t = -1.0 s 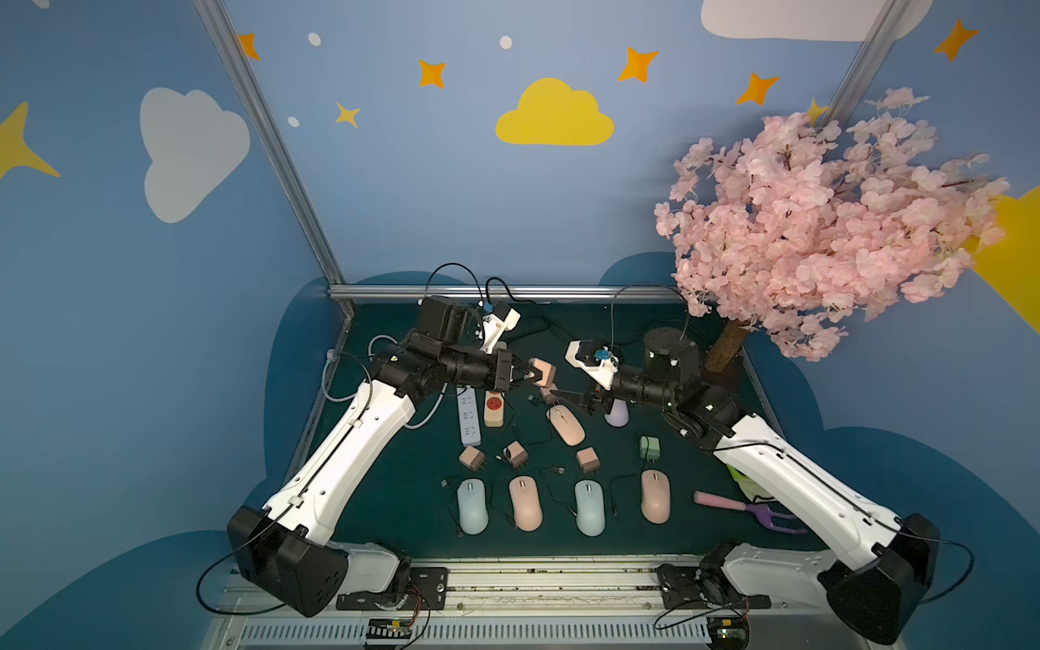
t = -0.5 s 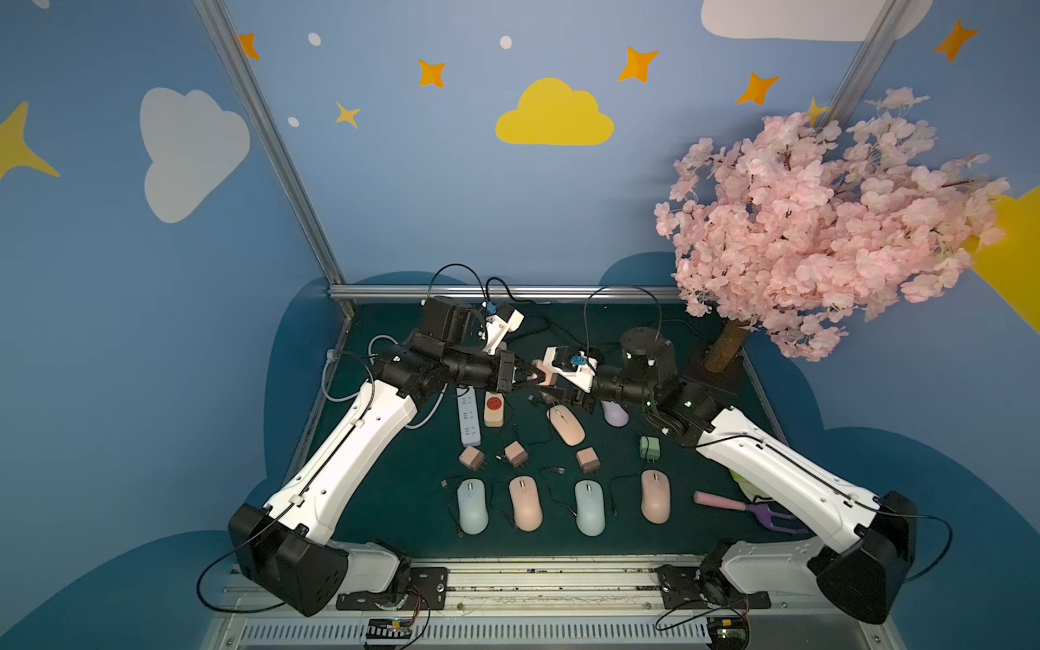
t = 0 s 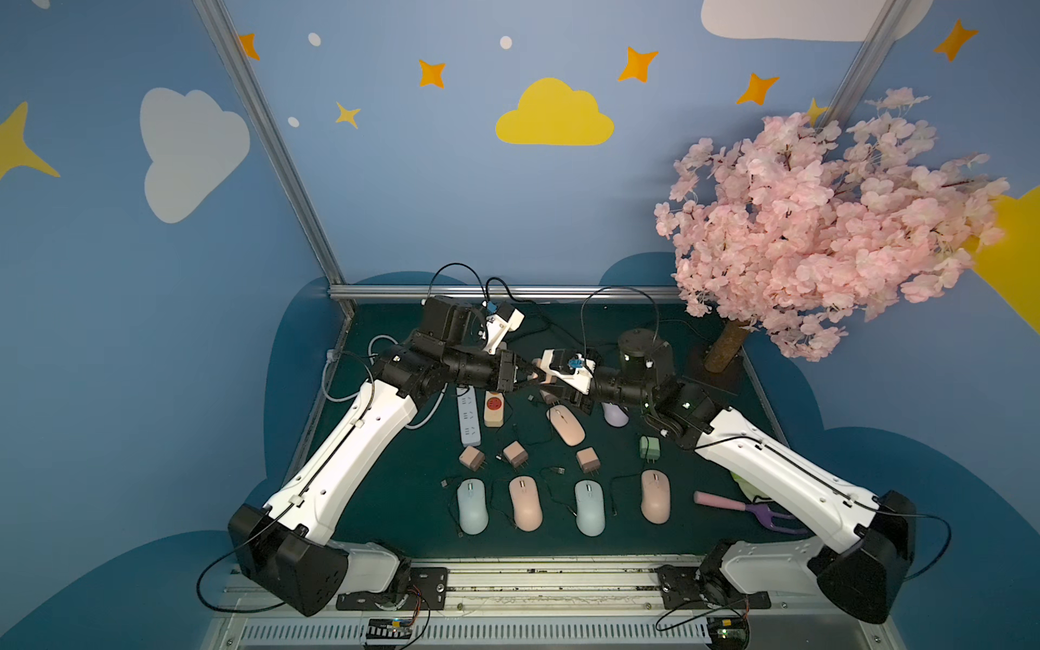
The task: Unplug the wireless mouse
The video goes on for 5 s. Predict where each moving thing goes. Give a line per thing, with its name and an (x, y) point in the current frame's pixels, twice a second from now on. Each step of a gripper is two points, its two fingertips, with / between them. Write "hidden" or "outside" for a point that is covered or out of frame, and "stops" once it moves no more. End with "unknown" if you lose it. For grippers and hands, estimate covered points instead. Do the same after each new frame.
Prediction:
pink charger cube: (543, 372) (545, 372) (548, 372) (548, 373) (553, 378) (567, 378) (583, 374) (598, 370) stops
robot's left gripper: (535, 376)/(544, 377) (517, 374)/(527, 377) (519, 374)/(520, 374) (516, 372)/(516, 372) (497, 361)/(497, 361) (482, 371)/(482, 371) (517, 378)/(518, 379) (529, 375)/(529, 375) (524, 376)/(524, 376) (522, 377)/(523, 377) (534, 348)/(535, 348)
robot's right gripper: (537, 381)/(543, 361) (545, 379)/(552, 360) (545, 381)/(552, 362) (545, 382)/(552, 363) (551, 390)/(558, 371) (573, 395)/(587, 386) (595, 378)/(610, 376) (595, 368)/(609, 366) (592, 369)/(605, 367) (589, 370)/(608, 368) (602, 360)/(624, 359)

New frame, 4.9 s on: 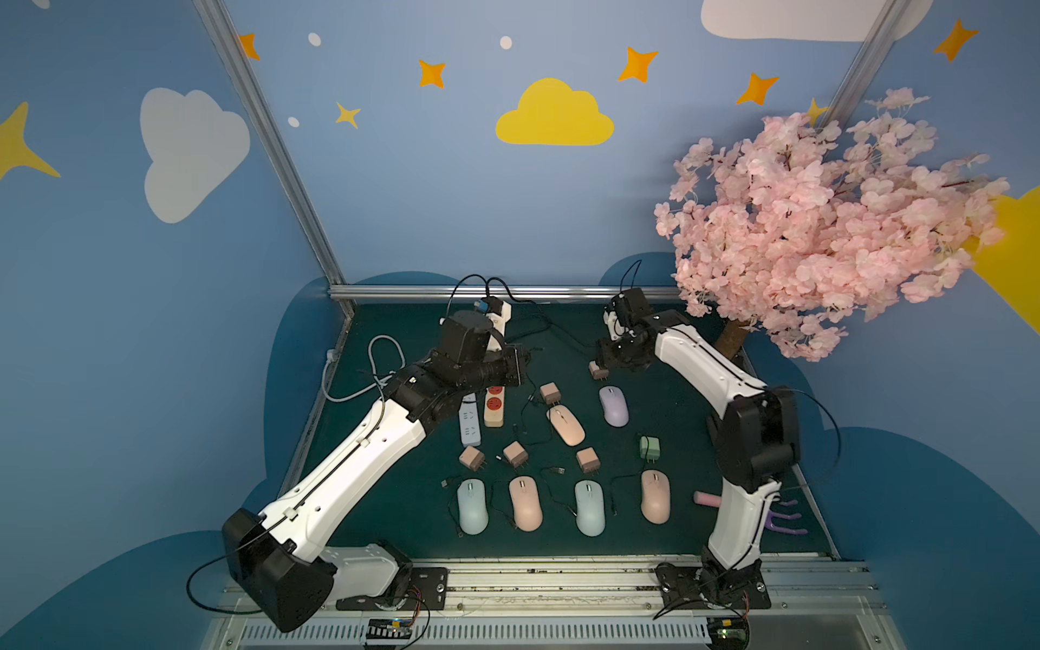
black USB cable: (526, 395) (574, 402) (611, 408) (604, 405) (595, 400) (588, 394) (583, 391) stops
robot's left gripper: (529, 356)/(529, 356) (580, 348)/(581, 348) (617, 370)/(617, 370) (597, 368)/(597, 368) (590, 361)/(590, 361) (585, 356)/(587, 356) (562, 355)/(585, 352) (479, 345)/(522, 347) (404, 396)/(449, 399) (410, 404)/(450, 409) (403, 400)/(441, 402)
robot's right gripper: (597, 361)/(618, 359) (641, 392)/(665, 394) (668, 399)/(694, 402) (666, 401)/(691, 404) (659, 405)/(684, 407) (656, 406)/(681, 408) (653, 406)/(679, 406) (652, 390)/(695, 389) (668, 393)/(712, 394) (667, 403)/(707, 404) (662, 396)/(700, 395)

